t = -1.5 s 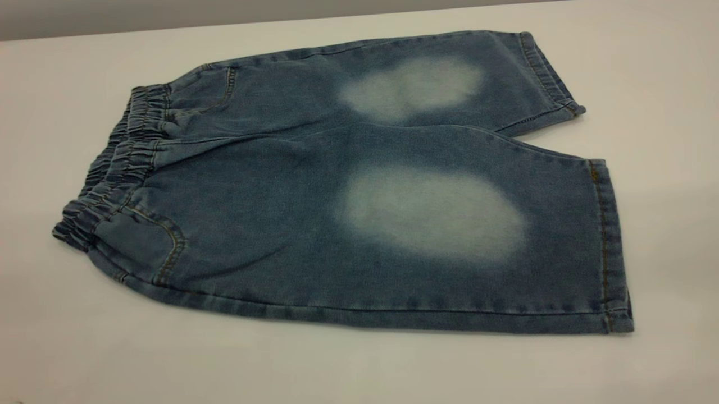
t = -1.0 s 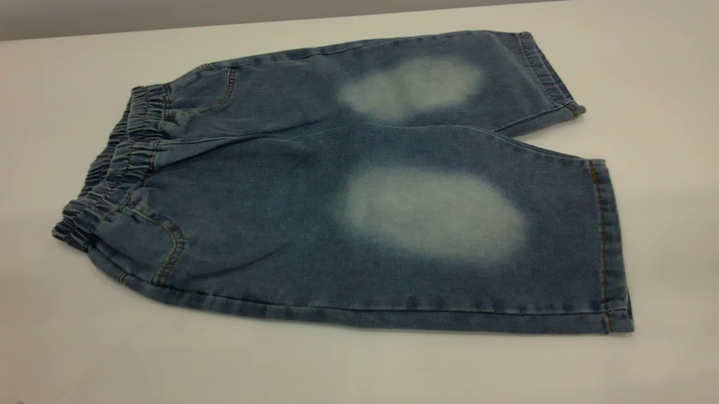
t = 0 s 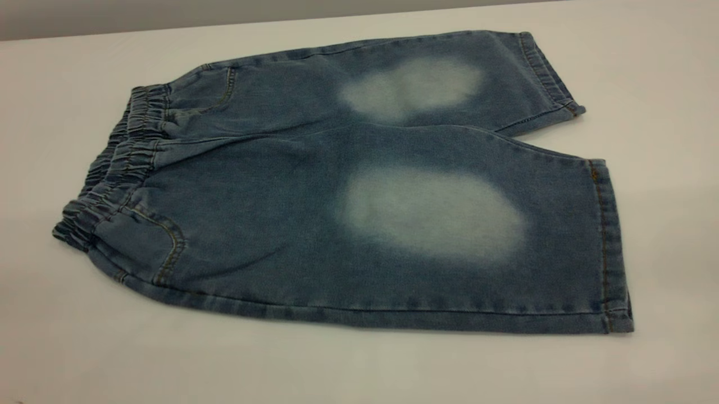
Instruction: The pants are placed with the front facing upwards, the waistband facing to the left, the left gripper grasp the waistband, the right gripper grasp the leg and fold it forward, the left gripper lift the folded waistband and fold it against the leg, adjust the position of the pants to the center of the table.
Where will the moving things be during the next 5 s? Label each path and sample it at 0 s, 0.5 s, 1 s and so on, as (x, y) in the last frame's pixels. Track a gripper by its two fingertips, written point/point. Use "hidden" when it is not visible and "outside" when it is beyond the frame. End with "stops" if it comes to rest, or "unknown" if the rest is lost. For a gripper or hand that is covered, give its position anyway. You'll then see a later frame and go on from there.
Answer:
blue denim pants: (354, 186) (354, 186) (354, 186) (354, 186) (354, 186) (354, 186) (353, 187) (352, 187) (349, 189) (341, 193) (336, 194)
robot's left gripper: outside outside outside outside outside/(24, 130) (19, 227)/(78, 208) (47, 235)/(102, 217) (66, 232)/(111, 217) (81, 227)/(92, 223) (52, 216)/(64, 213) (47, 226)/(59, 224)
robot's right gripper: outside outside outside outside outside outside outside outside outside (696, 122)/outside (623, 223)/(666, 239)

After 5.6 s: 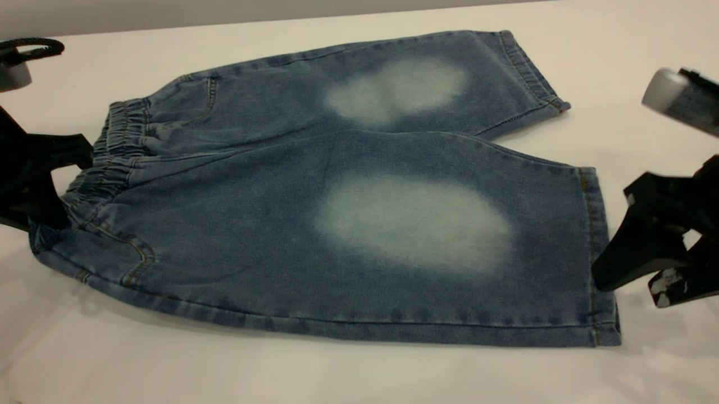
blue denim pants: (336, 194) (333, 194) (329, 194) (329, 194) (321, 182) (319, 156) (323, 125) (326, 97) (327, 84) (326, 74) (322, 64)
robot's left gripper: (48, 226)/(60, 223) (47, 223)/(59, 221) (47, 224)/(59, 221) (47, 224)/(59, 222) (37, 205)/(49, 202) (36, 151)/(48, 148) (59, 84)/(71, 81) (76, 57)/(87, 54) (88, 27)/(99, 24) (88, 36)/(98, 34) (81, 2)/outside
robot's right gripper: (597, 284)/(637, 297) (579, 313)/(616, 324) (534, 302)/(566, 321) (535, 306)/(545, 312) (536, 256)/(537, 257) (534, 124)/(535, 125) (540, 38)/(541, 38) (520, 46)/(522, 47) (509, 4)/(511, 4) outside/(510, 0) outside

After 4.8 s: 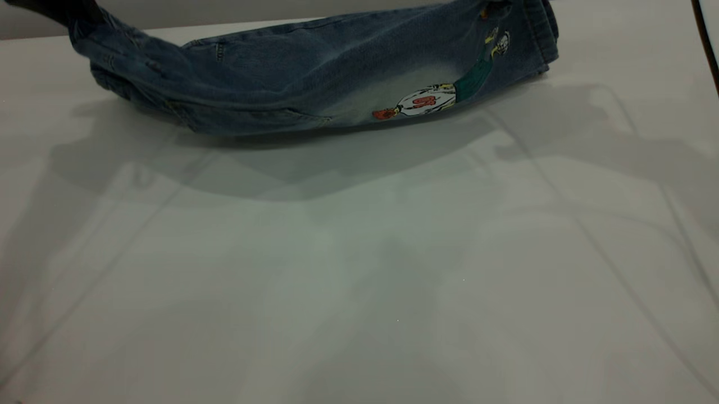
blue denim pants: (324, 68) (318, 53) (321, 46) (324, 45) (324, 44) (320, 44) (314, 47) stops
robot's left gripper: (84, 20)/(94, 17) outside outside outside outside outside outside outside outside outside (69, 9)/(113, 22)
robot's right gripper: outside outside outside outside outside (511, 2)/(512, 2) (510, 7)/(514, 7) (496, 14)/(518, 15) (491, 8)/(514, 10) (489, 15)/(512, 17) (489, 17)/(512, 20)

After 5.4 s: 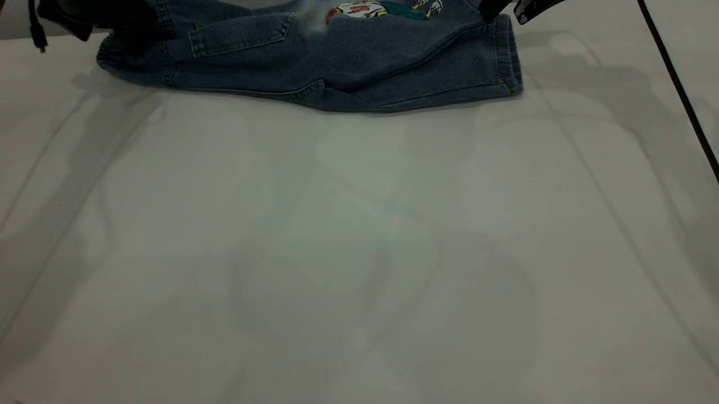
blue denim pants: (312, 48) (312, 48) (312, 48) (312, 48) (312, 48) (318, 49) (333, 49) (349, 48) (352, 44) (345, 50) (343, 61)
robot's left gripper: (92, 33)/(133, 44) (47, 38)/(93, 36) outside (67, 24)/(96, 13) (87, 47)/(114, 36) (116, 60)/(140, 45) (141, 50)/(146, 46) (152, 24)/(155, 21) outside outside outside
robot's right gripper: (489, 17)/(512, 20) (489, 17)/(512, 19) (489, 18)/(512, 20) (488, 18)/(511, 21) (488, 17)/(511, 21) (487, 17)/(511, 21) outside outside (414, 28)/(438, 32) (394, 81)/(418, 82) (359, 94)/(383, 93)

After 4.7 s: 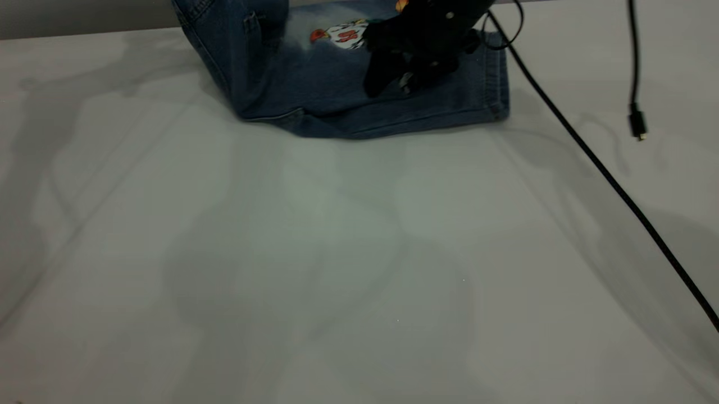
blue denim pants: (342, 55) (344, 65) (353, 67) (360, 69) (363, 72) (368, 77) (377, 81) (394, 87) (414, 95) (433, 102) (434, 102)
robot's right gripper: (372, 101)/(396, 100) (356, 42)/(380, 41) (373, 2)/outside (424, 77)/(445, 64) (428, 103)/(450, 91) (422, 36)/(446, 25) outside outside outside outside outside

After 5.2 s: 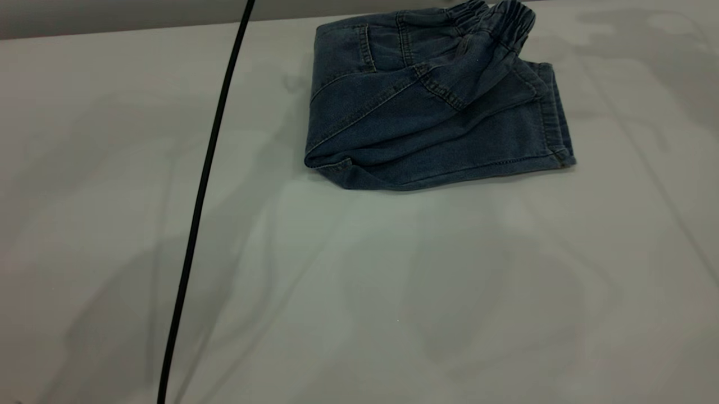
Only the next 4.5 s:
blue denim pants: (434, 102) (433, 103) (431, 105) (432, 107) (439, 119) (439, 123) (476, 138) stops
robot's left gripper: outside (417, 33)/(451, 45) (423, 75)/(454, 90) (412, 88)/(448, 99) (421, 107)/(463, 112) (421, 114)/(457, 126) (460, 121)/(495, 133) (442, 82)/(478, 97) outside outside

